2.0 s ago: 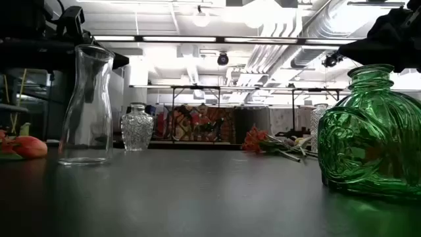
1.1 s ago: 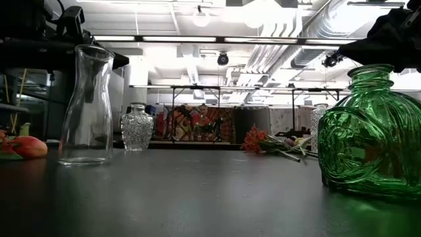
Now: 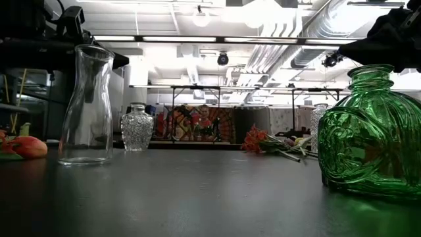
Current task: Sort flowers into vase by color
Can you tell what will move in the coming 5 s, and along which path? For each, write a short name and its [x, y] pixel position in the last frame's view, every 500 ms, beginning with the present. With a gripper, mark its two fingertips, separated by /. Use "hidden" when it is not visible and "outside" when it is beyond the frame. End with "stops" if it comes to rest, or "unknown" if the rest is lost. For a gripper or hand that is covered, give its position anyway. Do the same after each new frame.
orange tulip: [24, 148] [24, 148] [24, 148] [24, 148] [24, 148] [24, 148] [24, 148] [35, 131] hidden hidden [147, 11]

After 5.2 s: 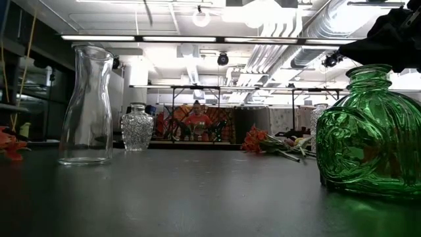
orange tulip: [147, 11] [137, 28] [149, 44] [137, 60] [135, 60] [133, 65] [127, 67] stops
left gripper: outside [141, 22]/[139, 24] [151, 48]/[149, 51] [140, 65]/[137, 67] [139, 65]/[135, 69] [140, 69]/[132, 75] [129, 68]/[117, 76] outside outside outside outside
right gripper: [337, 51]/[340, 47] [337, 51]/[340, 47] [337, 51]/[340, 47] [337, 51]/[340, 47] [337, 51]/[340, 47] [337, 51]/[340, 47] [337, 51]/[340, 47] [337, 51]/[340, 47] [337, 51]/[340, 47] [337, 51]/[340, 47] [336, 26]/[354, 30]

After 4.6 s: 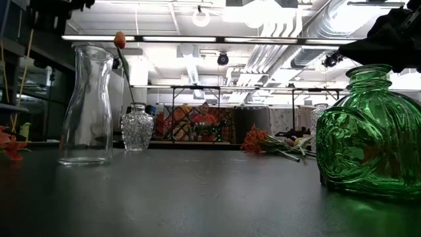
orange lily sprig: hidden hidden hidden hidden hidden hidden hidden hidden hidden [309, 152] [330, 156]
right gripper: [337, 51]/[340, 47] [336, 20]/[357, 26] outside outside outside outside outside outside outside outside outside

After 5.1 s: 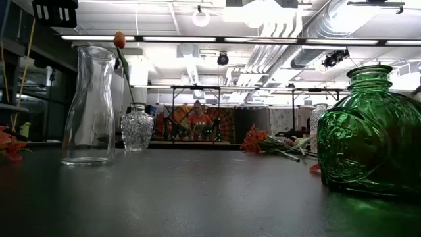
orange tulip: hidden hidden hidden hidden hidden hidden [375, 221] [385, 163] [399, 91] [342, 62] [269, 44]
orange lily sprig: [335, 157] [335, 157] [335, 157] [335, 157] [335, 157] [330, 156] [326, 155] [317, 155] [306, 154] stops

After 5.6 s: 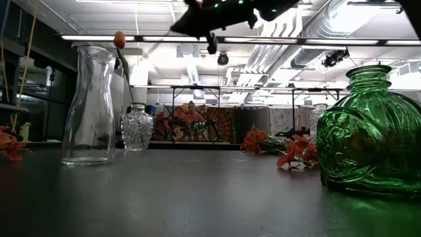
orange tulip: [181, 23] [172, 36] [163, 49] [153, 63] [153, 69] stops
right gripper: [170, 28]/[172, 30] [166, 37]/[168, 40] [160, 48]/[162, 52] [148, 67]/[150, 70] [147, 74]/[154, 79] [162, 71]/[173, 79] [197, 77]/[203, 89] [225, 78]/[230, 89] [261, 78]/[269, 87] [291, 101]/[312, 111] [263, 106]/[285, 120]

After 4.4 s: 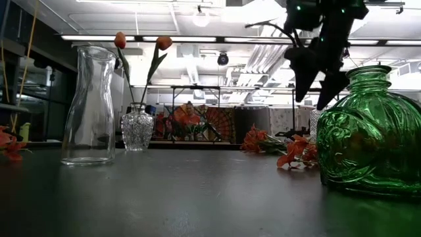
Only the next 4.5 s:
reddish tulip: [288, 146] [288, 146] [288, 146] [288, 146] [284, 147] [258, 115] [242, 74] hidden [157, 11] [151, 23]
orange lily sprig: [264, 142] [264, 142] [264, 142] [264, 142] [263, 143] [226, 134] [221, 140] stops
right gripper: [298, 102]/[319, 110] [264, 98]/[285, 114] [256, 137]/[282, 144] [265, 152]/[295, 153] [275, 156]/[285, 156] [271, 111]/[275, 112] [262, 69]/[265, 70] outside outside [147, 16]/[151, 18]

